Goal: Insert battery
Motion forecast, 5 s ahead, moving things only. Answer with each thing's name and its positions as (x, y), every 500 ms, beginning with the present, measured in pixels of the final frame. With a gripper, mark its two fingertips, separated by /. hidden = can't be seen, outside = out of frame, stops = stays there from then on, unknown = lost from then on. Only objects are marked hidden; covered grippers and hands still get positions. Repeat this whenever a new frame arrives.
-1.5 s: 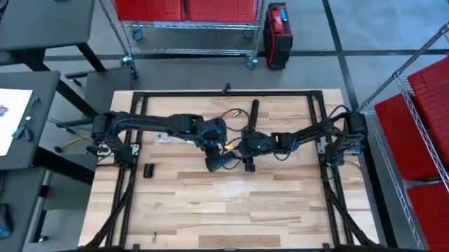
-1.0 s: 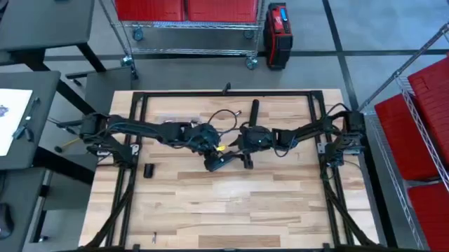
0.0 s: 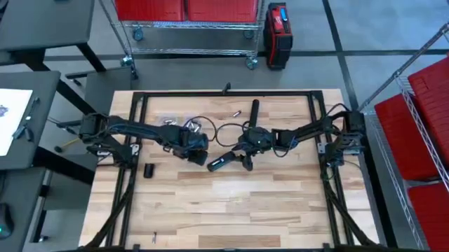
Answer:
left gripper: (188, 158)/(190, 157) (191, 161)/(193, 159) (193, 165)/(196, 161) (196, 168)/(199, 164) (200, 170)/(199, 157) (204, 172)/(199, 150) (210, 170)/(203, 155) (217, 166)/(213, 150) (216, 166)/(213, 152) stops
right gripper: (234, 160)/(231, 150) (234, 160)/(231, 150) (233, 161)/(231, 151) (233, 162)/(231, 151) (234, 162)/(231, 152) (234, 163)/(232, 152) (236, 167)/(233, 153) (236, 171)/(234, 155) stops

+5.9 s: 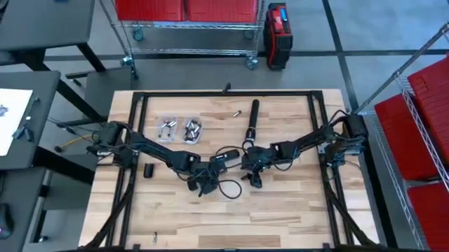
right gripper: (241, 178)/(241, 167) (239, 180)/(238, 168) (235, 183)/(234, 171) (233, 180)/(232, 165) (232, 178)/(231, 161) stops

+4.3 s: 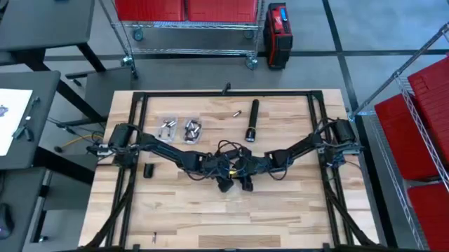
left gripper: (220, 162)/(220, 160) (220, 161)/(220, 159) (219, 161)/(219, 159) (217, 160)/(217, 158) (217, 159)/(217, 156) (217, 160)/(217, 157) (217, 160)/(217, 158) (218, 160)/(218, 158) (212, 156)/(213, 154) (179, 154)/(182, 153) (152, 163)/(159, 163)
right gripper: (232, 177)/(231, 160) (232, 177)/(231, 160) (232, 177)/(231, 160) (232, 178)/(231, 160) (232, 177)/(231, 160) (232, 177)/(231, 160) (232, 177)/(231, 160) (232, 175)/(231, 159) (234, 164)/(235, 150) (239, 151)/(242, 140) (240, 144)/(244, 136)

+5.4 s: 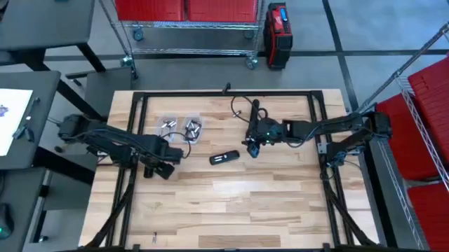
black battery cover: (149, 171) (149, 171) (163, 170) (201, 157) (214, 150) (219, 147) (225, 143) (231, 138) (229, 132) (225, 125) (222, 118)
left gripper: (146, 169)/(158, 169) (144, 172)/(154, 172) (159, 170)/(168, 172) (196, 160)/(199, 154) (210, 153)/(212, 147) (216, 151)/(217, 144) (219, 145)/(220, 138) (220, 137)/(221, 131) (221, 132)/(221, 123) (221, 128)/(220, 116) (222, 123)/(220, 108)
right gripper: (241, 143)/(245, 134) (241, 143)/(245, 134) (241, 143)/(245, 134) (230, 145)/(230, 134) (227, 143)/(224, 130) (227, 148)/(223, 137) (227, 147)/(223, 139) (228, 142)/(226, 138) (226, 134)/(224, 131) (222, 126)/(220, 123) (219, 118)/(216, 115)

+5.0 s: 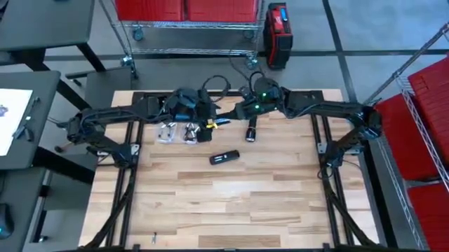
black battery cover: (222, 118) (221, 116) (220, 115) (218, 114) (217, 115) hidden hidden hidden hidden hidden (207, 165)
left gripper: (222, 123)/(220, 108) (221, 121)/(219, 109) (221, 119)/(217, 109) (220, 118)/(216, 111) (211, 128)/(210, 122) (198, 148)/(200, 143) (206, 157)/(206, 152) (212, 163)/(209, 157) (213, 164)/(210, 157) (213, 165)/(210, 157) (210, 165)/(206, 158)
right gripper: (219, 118)/(216, 115) (218, 116)/(215, 113) (217, 114)/(214, 111) (219, 114)/(216, 110) (229, 122)/(226, 116) (242, 137)/(242, 128) (244, 152)/(244, 143) (245, 162)/(245, 152) stops

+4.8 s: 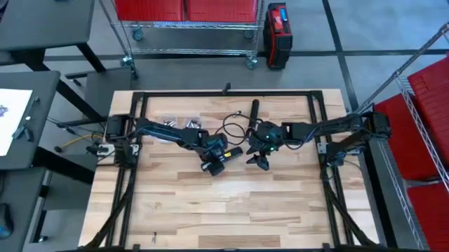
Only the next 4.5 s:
left gripper: (213, 166)/(208, 157) (204, 164)/(202, 160) (201, 167)/(199, 164) (199, 169)/(198, 166) (201, 169)/(199, 166) (202, 168)/(201, 165) (204, 168)/(203, 165) (206, 167)/(204, 165) (207, 167)/(206, 164) (209, 166)/(208, 163)
right gripper: (246, 163)/(246, 153) (246, 162)/(246, 153) (246, 163)/(245, 153) (245, 163)/(243, 152) (243, 161)/(241, 151) stops

